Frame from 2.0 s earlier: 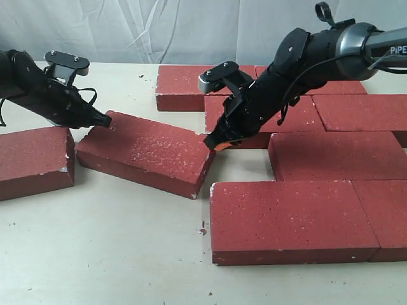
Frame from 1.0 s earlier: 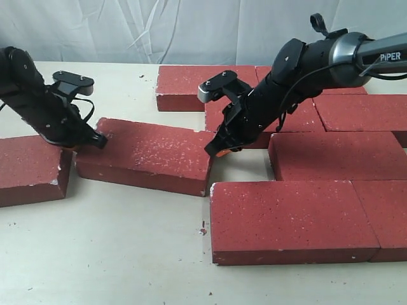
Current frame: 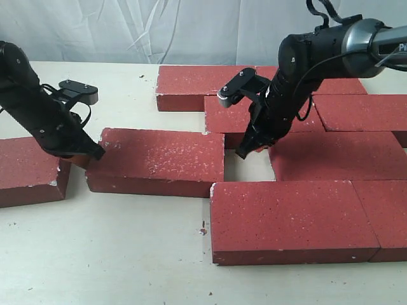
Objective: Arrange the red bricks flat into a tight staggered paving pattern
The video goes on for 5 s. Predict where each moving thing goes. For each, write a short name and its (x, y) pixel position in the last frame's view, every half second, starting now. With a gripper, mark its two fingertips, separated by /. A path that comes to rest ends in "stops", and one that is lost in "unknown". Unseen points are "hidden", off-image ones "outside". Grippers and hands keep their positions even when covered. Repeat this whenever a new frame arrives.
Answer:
red brick with white speckles: (156, 161) (174, 163) (191, 164) (204, 165) (207, 165) stops
robot's left gripper: (90, 166)/(91, 166) (107, 165)/(107, 165) (124, 176)/(124, 176) (137, 173)/(137, 173) (146, 176)/(146, 176) (129, 159)/(129, 159) (92, 140)/(92, 140) outside outside outside outside
robot's right gripper: (254, 149)/(254, 149) (233, 141)/(233, 141) (234, 142)/(234, 142) (234, 142)/(234, 142) (235, 142)/(235, 142) (234, 140)/(235, 140) (224, 139)/(224, 139) (188, 147)/(188, 147) (156, 171)/(156, 171) (139, 181)/(139, 181) (144, 179)/(144, 179)

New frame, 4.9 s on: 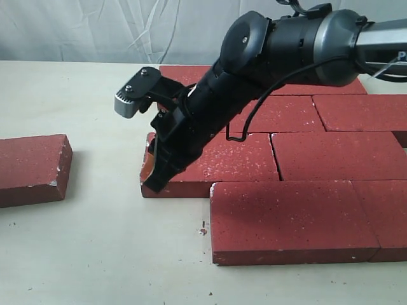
red brick: (8, 171) (31, 163) (50, 155) (64, 149) (74, 143) (78, 138) (82, 133) (82, 133) (83, 132) (90, 127) (96, 120)
robot's left gripper: outside outside outside outside (11, 152)/(12, 151) (23, 141)/(23, 140) (16, 136)/(16, 136) (9, 134)/(9, 134) (20, 133)/(20, 133) (33, 123)/(33, 123) (36, 118)/(37, 118)
robot's right gripper: (143, 178)/(143, 178) (142, 179)/(142, 179) (83, 181)/(83, 181) (79, 186)/(79, 186) (95, 162)/(95, 162) (98, 153)/(98, 153) (168, 96)/(168, 96) (132, 106)/(132, 106) (110, 158)/(110, 158) (108, 143)/(108, 143) (110, 116)/(110, 116)

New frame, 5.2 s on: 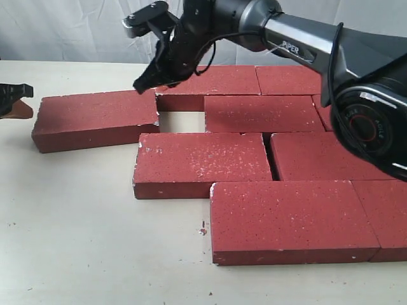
red brick: (96, 120) (96, 120) (94, 121) (92, 121) (100, 123) (116, 124) (121, 125) (123, 125) (126, 125) (128, 125) (140, 124)
robot's left gripper: (31, 114)/(31, 114) (22, 120)/(23, 120) (41, 123)/(42, 123) (41, 127)/(41, 127) (43, 123)/(44, 122) (61, 125)/(61, 125) (44, 117)/(44, 117) (62, 120)/(63, 120) (68, 119)/(68, 119) (71, 119)/(71, 119) (81, 119)/(81, 119)
robot's right gripper: (154, 87)/(154, 86) (167, 111)/(167, 111) (158, 113)/(158, 113) (156, 116)/(156, 116) (162, 122)/(162, 122) (186, 103)/(186, 103) (223, 74)/(223, 74) (268, 86)/(268, 86) (308, 94)/(308, 94) (307, 88)/(307, 88) (306, 88)/(306, 88)

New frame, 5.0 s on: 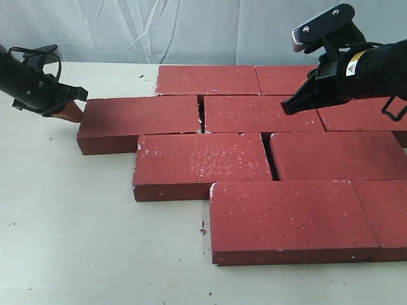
robot's left gripper: (81, 119)/(81, 119) (88, 117)/(89, 117) (73, 117)/(73, 117) (53, 109)/(53, 109) (98, 158)/(98, 158) (131, 161)/(131, 161) (137, 169)/(138, 169) (143, 167)/(143, 167) (133, 169)/(134, 169) (84, 133)/(84, 133) (16, 94)/(17, 94)
robot's right gripper: (306, 88)/(306, 88) (306, 87)/(306, 87) (306, 87)/(306, 87) (306, 87)/(306, 87) (307, 90)/(307, 90) (308, 91)/(308, 91) (308, 91)/(308, 91) (308, 91)/(308, 91) (308, 91)/(308, 91) (293, 92)/(293, 92) (360, 84)/(360, 84)

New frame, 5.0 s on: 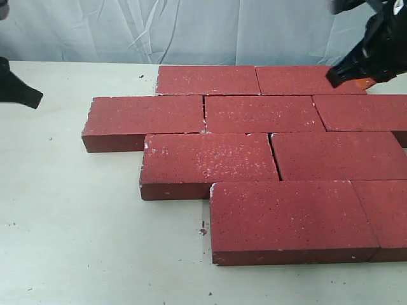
robot's left gripper: (16, 94)/(17, 94) outside outside outside outside outside outside outside outside outside outside
robot's right gripper: (360, 84)/(360, 84) outside outside outside outside stops

